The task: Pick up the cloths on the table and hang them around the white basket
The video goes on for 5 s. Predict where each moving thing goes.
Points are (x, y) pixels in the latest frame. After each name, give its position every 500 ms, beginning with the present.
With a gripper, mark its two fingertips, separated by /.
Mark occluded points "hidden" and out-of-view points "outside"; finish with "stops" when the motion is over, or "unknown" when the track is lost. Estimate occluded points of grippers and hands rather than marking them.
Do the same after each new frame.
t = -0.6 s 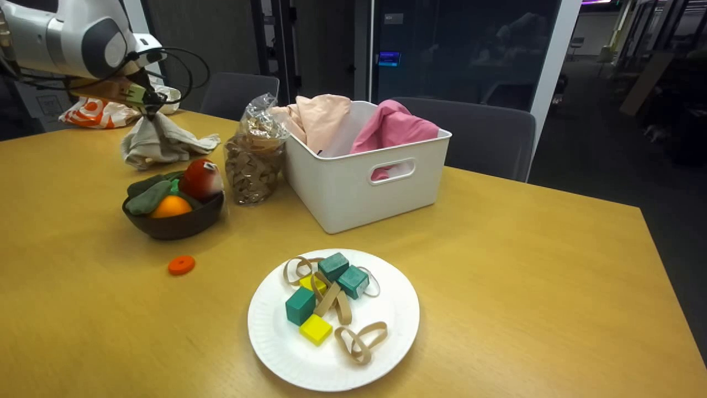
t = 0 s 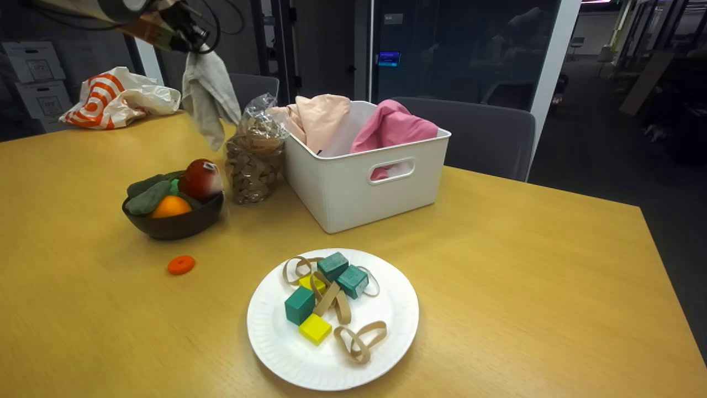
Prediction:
light grey cloth: (208, 96) (268, 82) (329, 69) (347, 90) (367, 123) (397, 130) (413, 132) (429, 133) (437, 145) (428, 163) (428, 163)
gripper: (198, 50)/(197, 50) outside outside (345, 25)/(344, 24) (366, 80)/(366, 78) (403, 97)/(403, 95) (432, 98)/(433, 95) (461, 121)/(462, 119) (467, 135)/(475, 115) (432, 102)/(443, 51) (339, 69)/(334, 23)

